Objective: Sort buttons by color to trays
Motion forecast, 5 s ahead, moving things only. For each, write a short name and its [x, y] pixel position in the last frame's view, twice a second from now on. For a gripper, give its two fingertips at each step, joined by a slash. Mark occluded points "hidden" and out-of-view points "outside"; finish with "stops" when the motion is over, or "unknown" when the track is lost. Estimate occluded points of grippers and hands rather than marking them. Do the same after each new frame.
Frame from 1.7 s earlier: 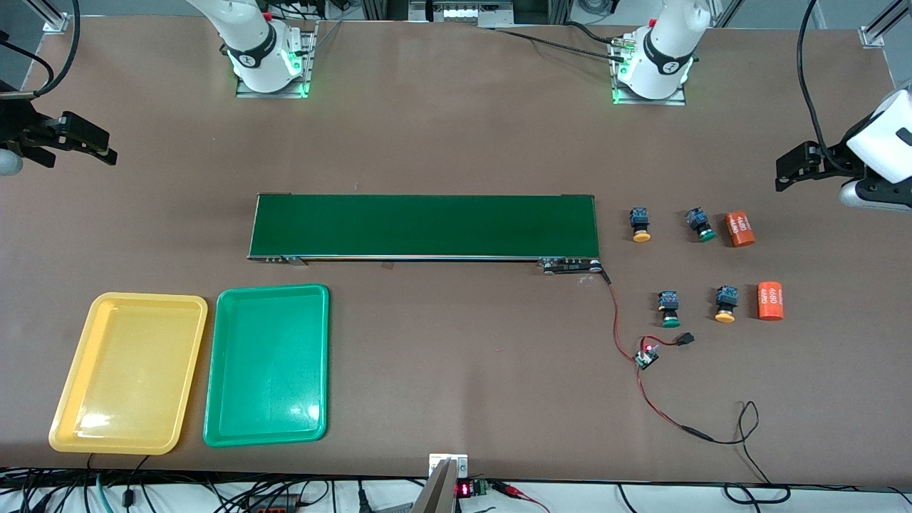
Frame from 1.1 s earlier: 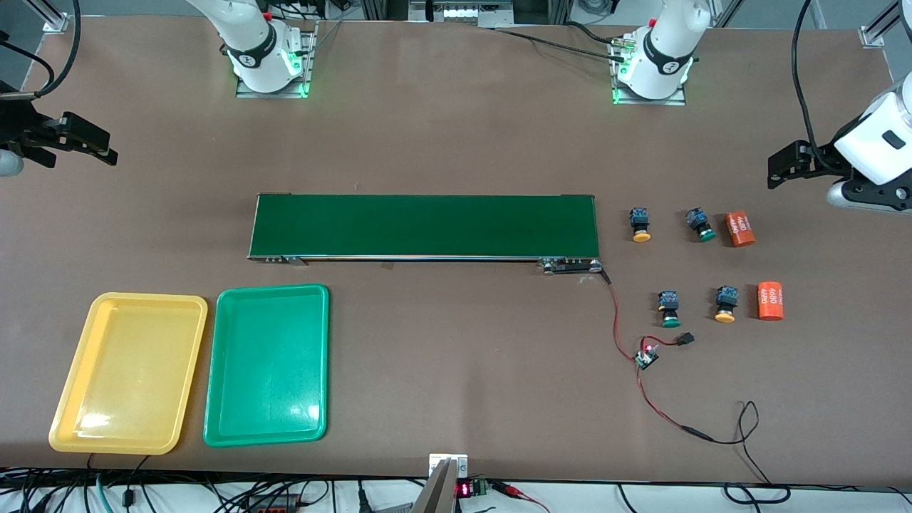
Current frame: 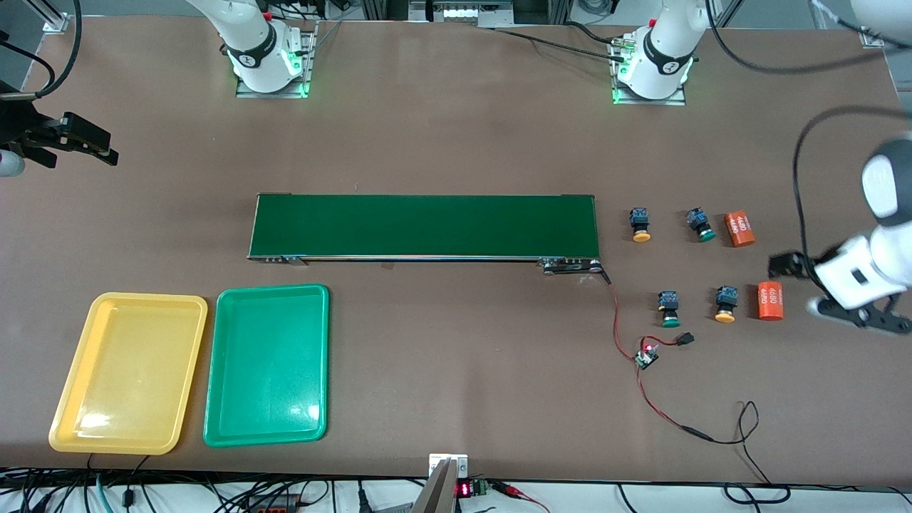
orange cylinder: [770, 301] [770, 301] [770, 301] [764, 298] [712, 273] [661, 256] [611, 242] [564, 228] [553, 226] [544, 225] [536, 225]
robot's left gripper: [772, 275]/[823, 287] [767, 310]/[810, 320] [754, 299]/[792, 307] [752, 298]/[773, 303] [714, 258]/[731, 270] [616, 218]/[623, 239] [570, 217]/[572, 237] [567, 212]/[569, 242] [601, 201]/[612, 242] [654, 218]/[692, 250] [749, 241]/[797, 257]
robot's right gripper: [57, 163]/[114, 161] [58, 163]/[115, 161] [96, 157]/[146, 156] [86, 155]/[135, 153] [86, 155]/[136, 152] [87, 155]/[136, 153] [94, 172]/[143, 169] [122, 191]/[168, 190] [147, 185]/[189, 183] [165, 180]/[207, 181] [214, 204]/[256, 207]

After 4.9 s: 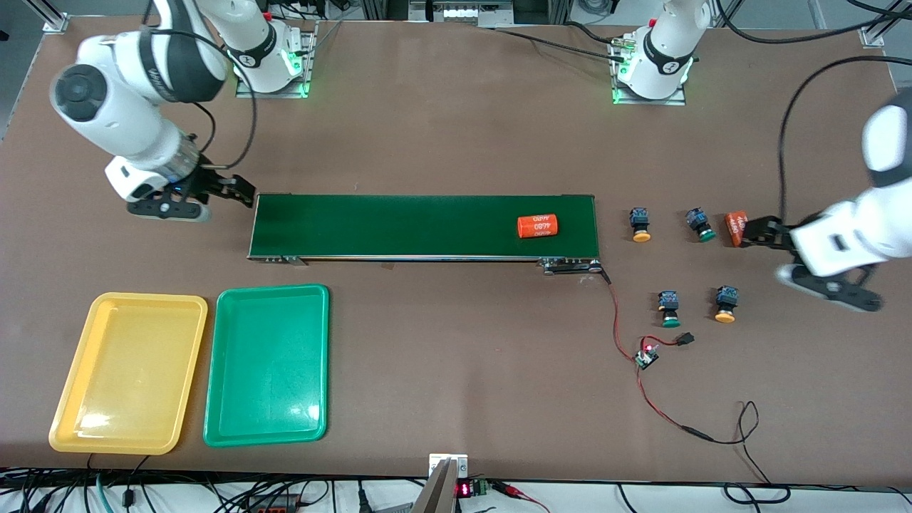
orange cylinder: [537, 225] [528, 225] [518, 225] [510, 225] [501, 225] [492, 225] [483, 225] [474, 225] [464, 225] [456, 225] [446, 225]
orange cylinder: [740, 228] [740, 228] [741, 227] [743, 225] [745, 223] [700, 224] hidden [579, 224] [564, 230] [554, 228] [544, 221]
robot's left gripper: [742, 242]/[790, 261] [753, 229]/[794, 232] [736, 230]/[773, 228] [723, 231]/[748, 230] [734, 226]/[752, 226] [673, 219]/[691, 229] [594, 207]/[605, 225] [569, 216]/[573, 235] [568, 217]/[570, 240] [577, 209]/[586, 246] [664, 237]/[695, 271]
robot's right gripper: [208, 201]/[249, 205] [257, 208]/[298, 211] [271, 206]/[311, 210] [270, 206]/[311, 211] [269, 206]/[310, 211] [265, 209]/[306, 215] [261, 210]/[302, 216] [247, 207]/[289, 216] stops

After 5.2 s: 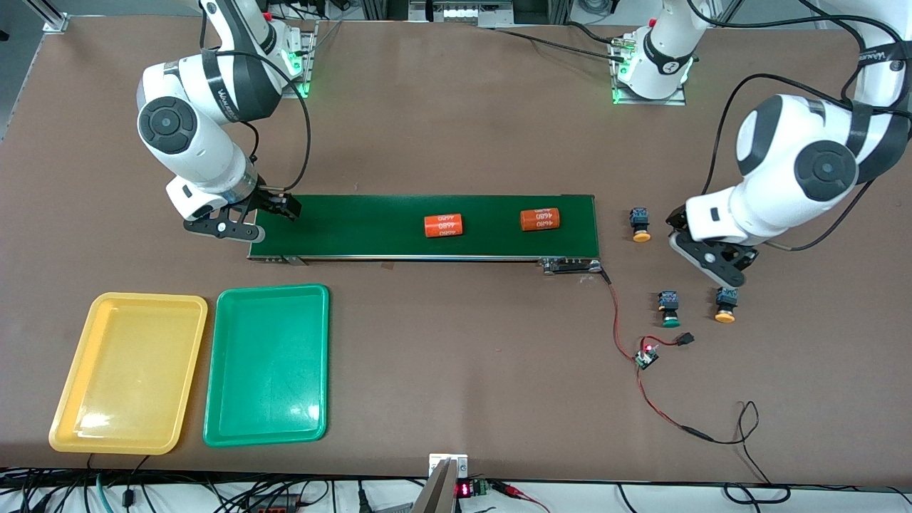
orange cylinder: [443, 225] [433, 225] [424, 225] [416, 225] [407, 225] [398, 225] [390, 225] [382, 225] [373, 225] [365, 225] [357, 225]
orange cylinder: [540, 219] [531, 222] [522, 224] [513, 223] [505, 222] [497, 222] [488, 222] [479, 222] [470, 222] [462, 222] [454, 222]
robot's left gripper: [673, 235]/[710, 264] [665, 228]/[704, 238] [644, 234]/[681, 233] [615, 232]/[652, 231] [617, 226]/[653, 227] [614, 222]/[649, 223] [622, 222]/[642, 222] [633, 217]/[649, 216] [589, 214]/[607, 213] [533, 218]/[549, 216] [522, 220]/[558, 216]
robot's right gripper: [247, 211]/[290, 218] [247, 211]/[290, 218] [247, 211]/[290, 218] [251, 214]/[293, 222] [279, 224]/[319, 231] [284, 229]/[324, 231] [288, 228]/[329, 229] [307, 220]/[348, 222] [318, 216]/[358, 218] stops

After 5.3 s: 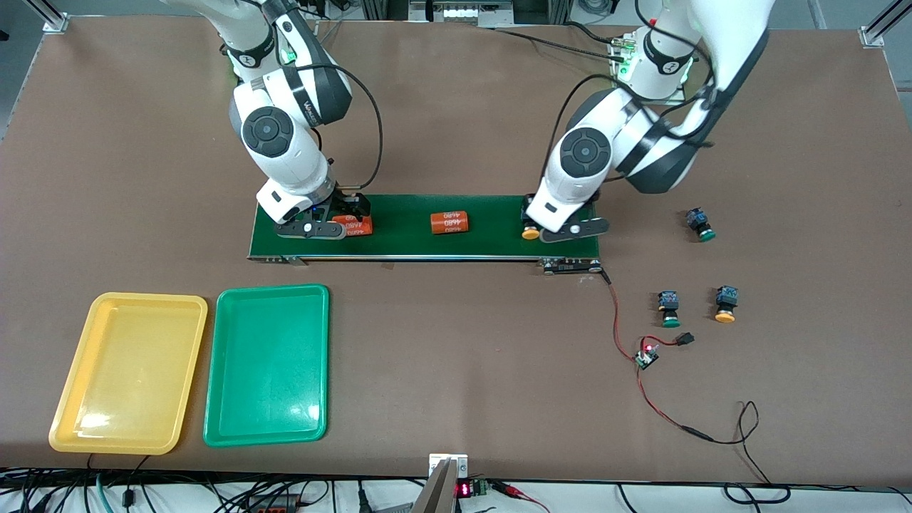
orange cylinder: [352, 225] [344, 225] [335, 225] [324, 225] [313, 225] [304, 225] [294, 224] [284, 224] [275, 224] [263, 226] [245, 235]
orange cylinder: [449, 222] [440, 222] [431, 222] [420, 222] [410, 222] [400, 222] [391, 222] [381, 222] [371, 222] [362, 222] [352, 222]
yellow push button: [530, 221] [520, 221] [511, 221] [501, 221] [491, 221] [482, 221] [472, 221] [462, 221] [452, 221] [442, 221] [433, 221]
yellow push button: [725, 304] [725, 304] [725, 304] [725, 304] [725, 302] [719, 293] [686, 269] [605, 246] [555, 229] [544, 226] [535, 226]
robot's left gripper: [537, 209]/[577, 202] [603, 220]/[646, 211] [710, 271]/[752, 276] [715, 302]/[755, 311] [709, 298]/[746, 307] [713, 287]/[729, 291] [679, 258]/[696, 262] [588, 234]/[605, 233] [541, 223]/[557, 223] [536, 222]/[563, 221] [582, 226]/[623, 221]
robot's right gripper: [318, 216]/[358, 218] [318, 216]/[358, 219] [315, 216]/[355, 218] [325, 212]/[365, 213] [365, 211]/[405, 212] [380, 223]/[419, 226] [381, 214]/[420, 218] [391, 198]/[430, 201] [396, 206]/[435, 206] stops

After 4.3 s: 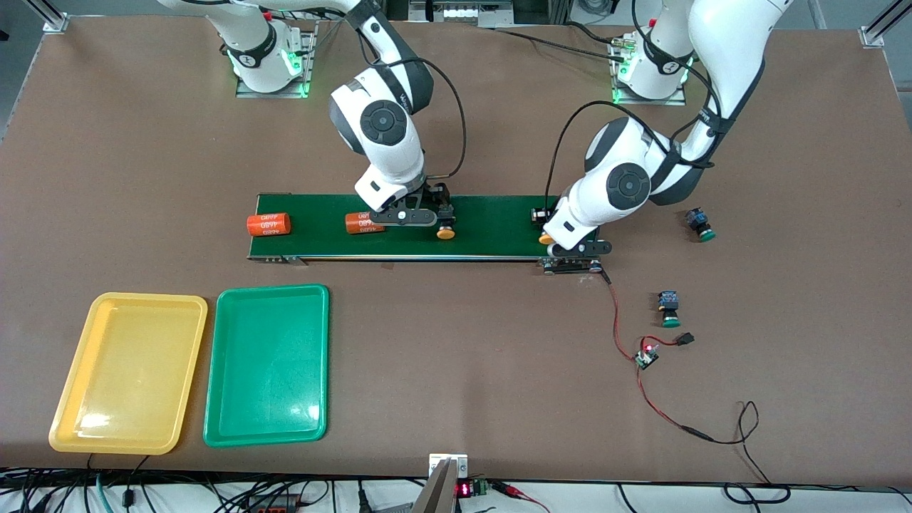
orange cylinder: [268, 224] [250, 232] [232, 241] [212, 251] stops
orange cylinder: [365, 222] [355, 222] [345, 222] [336, 222] [327, 222] [318, 222] [309, 222] [299, 222] [290, 221] [281, 221] [272, 222]
yellow push button: [445, 221] [435, 221] [426, 221] [416, 222] [395, 236] [257, 265] [150, 288] [107, 323] [115, 342] [130, 351] [130, 351]
yellow push button: [547, 227] [538, 226] [529, 226] [518, 225] [510, 225] [500, 225] [491, 225] [481, 225] [473, 225] [463, 225] [454, 225]
green push button: [668, 309] [668, 309] [668, 309] [668, 309] [668, 309] [665, 302] [613, 270] [559, 242] hidden hidden hidden
robot's left gripper: [536, 221]/[557, 220] [557, 220]/[596, 216] [653, 258]/[695, 260] [652, 305]/[691, 309] [653, 307]/[688, 313] [660, 300]/[677, 303] [622, 267]/[639, 268] [557, 231]/[574, 229] [540, 226]/[558, 223] [542, 222]/[581, 214] [617, 225]/[661, 217]
robot's right gripper: [396, 208]/[435, 208] [397, 210]/[435, 210] [403, 209]/[440, 209] [412, 215]/[433, 215] [397, 228]/[414, 229] [257, 253]/[276, 254] [146, 271]/[167, 271] [106, 317]/[126, 314] [110, 337]/[131, 334] [98, 345]/[135, 340] [118, 276]/[164, 275]

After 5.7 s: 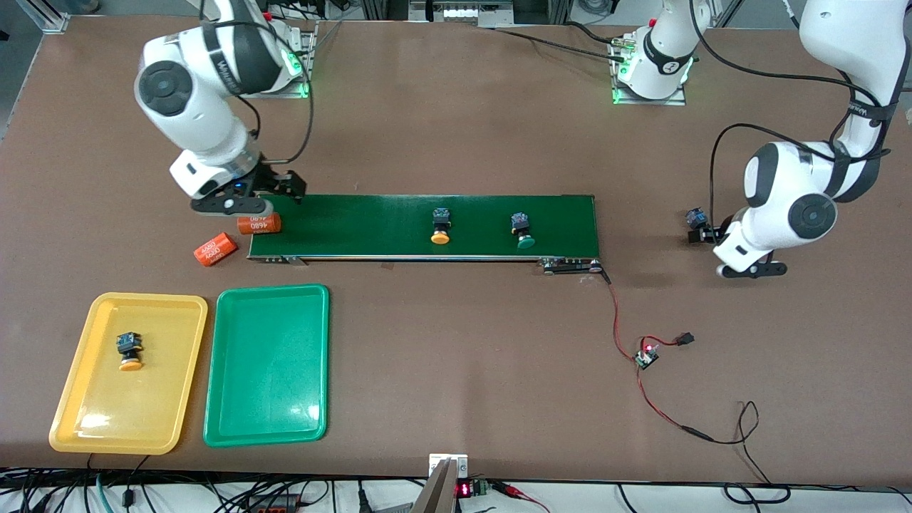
orange cylinder: [259, 222] [246, 225] [241, 246] [245, 263] [252, 266] stops
yellow push button: [440, 225] [431, 225] [421, 225] [411, 225] [402, 225] [392, 225] [382, 225] [373, 225] [361, 227] [301, 247] [219, 276]
green push button: [522, 231] [512, 231] [502, 231] [493, 231] [484, 231] [475, 231] [465, 231] [456, 231] [447, 231] [437, 231] [430, 231]
green push button: [701, 224] [701, 224] [701, 225] [696, 225] [656, 220] [581, 219] [551, 221] [544, 219] [534, 219] [525, 219] [519, 219]
robot's left gripper: [694, 239]/[732, 236] [690, 234]/[724, 227] [685, 228]/[709, 222] [689, 227]/[701, 225] [652, 220]/[665, 219] [559, 219]/[572, 217] [542, 219]/[564, 216] [537, 219]/[574, 215] [588, 194]/[633, 189] [665, 161]/[714, 170] [734, 176]/[789, 186]
robot's right gripper: [254, 200]/[296, 201] [321, 193]/[362, 195] [341, 203]/[380, 203] [345, 207]/[384, 205] [348, 212]/[387, 209] [350, 219]/[388, 216] [350, 220]/[388, 218] [350, 227]/[387, 225] [358, 233]/[375, 232] [318, 250]/[336, 250] [184, 286]/[203, 284]

